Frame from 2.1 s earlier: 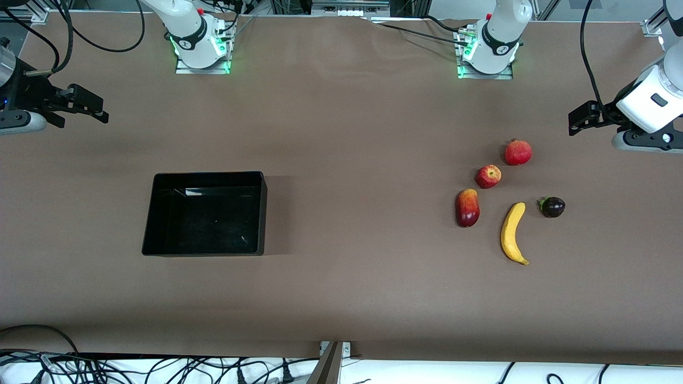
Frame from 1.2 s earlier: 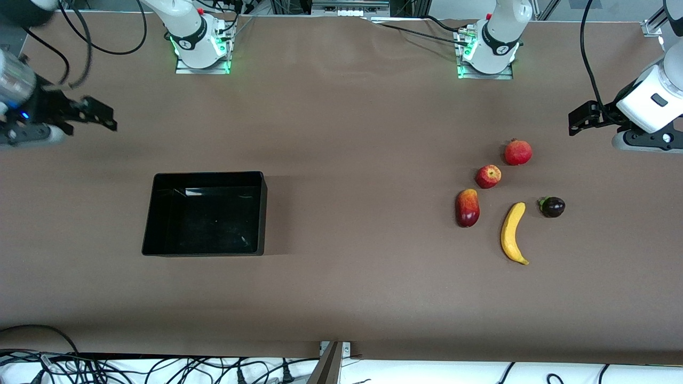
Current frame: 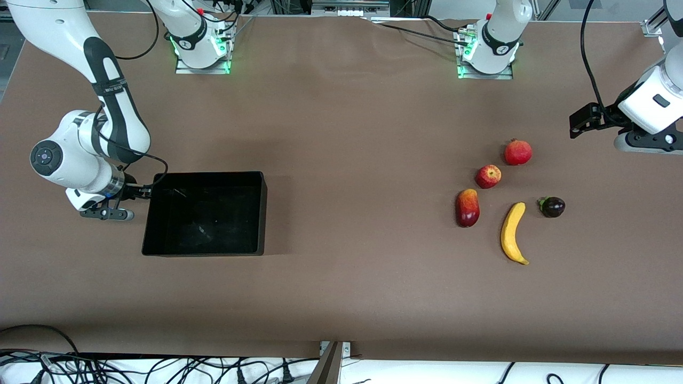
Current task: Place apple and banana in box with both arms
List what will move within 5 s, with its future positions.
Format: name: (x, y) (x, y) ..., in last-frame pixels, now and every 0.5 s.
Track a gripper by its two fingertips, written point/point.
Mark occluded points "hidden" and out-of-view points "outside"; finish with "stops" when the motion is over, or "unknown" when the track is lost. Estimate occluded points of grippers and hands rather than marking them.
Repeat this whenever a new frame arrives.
black box: (205, 213) (209, 214) (237, 215) (309, 207) (375, 204) (398, 203) stops
robot's left gripper: (572, 135)/(617, 137) (572, 135)/(617, 137) (577, 138)/(621, 139) (577, 138)/(621, 140) (574, 139)/(617, 141) (573, 139)/(616, 141) (543, 145)/(581, 149) (498, 165)/(530, 170) (479, 173)/(508, 178) (473, 177)/(496, 182) (490, 170)/(513, 174)
robot's right gripper: (135, 196)/(161, 198) (151, 199)/(162, 199) (181, 210)/(183, 209) (257, 198)/(259, 198) (341, 185)/(342, 185) (344, 188)/(346, 188) (325, 193)/(344, 194) (222, 187)/(258, 191) (153, 151)/(191, 153) (120, 143)/(158, 142) (108, 145)/(146, 143)

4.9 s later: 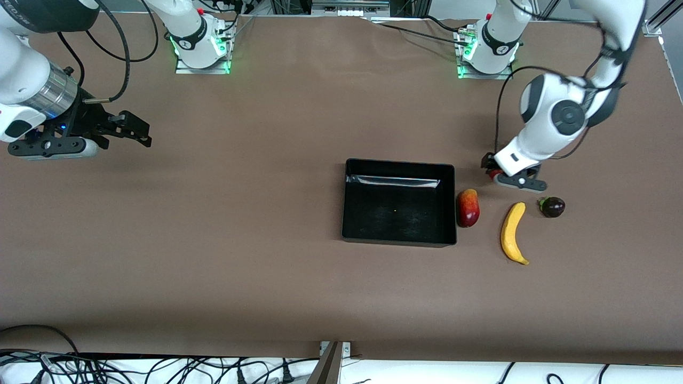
small red apple: (496, 171) (497, 159) hidden hidden hidden hidden hidden (420, 189) stops
robot's left gripper: (487, 172)/(509, 176) (480, 162)/(507, 164) (422, 175)/(447, 175) (412, 190)/(435, 189) (407, 195)/(429, 194) (408, 191)/(429, 190) (410, 190)/(438, 187) (472, 197)/(503, 188) (504, 222)/(533, 215) (494, 234)/(521, 234) (505, 234)/(515, 234)
robot's right gripper: (108, 145)/(147, 143) (94, 147)/(134, 145) (89, 148)/(131, 145) (84, 155)/(126, 153) (82, 155)/(124, 153) (76, 155)/(118, 154) stops

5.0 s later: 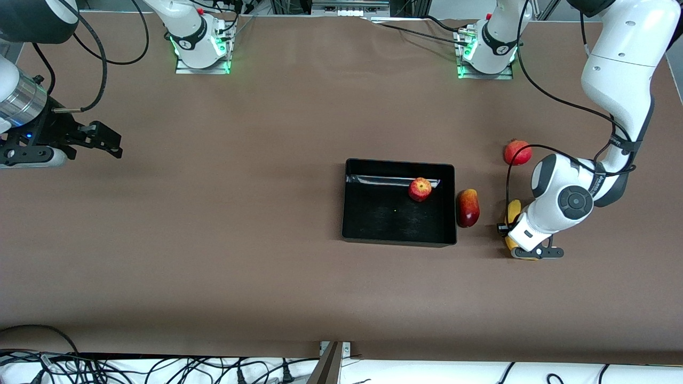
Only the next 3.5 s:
yellow banana: (515, 231) (522, 224) (472, 202) (406, 202) (386, 206) (382, 208) (378, 209) (376, 210)
robot's left gripper: (504, 234)/(514, 234) (513, 228)/(524, 228) (459, 208)/(471, 208) (387, 205)/(398, 205) (371, 207)/(381, 207) (380, 211)/(407, 209) (484, 198)/(523, 197) (551, 160)/(594, 159)

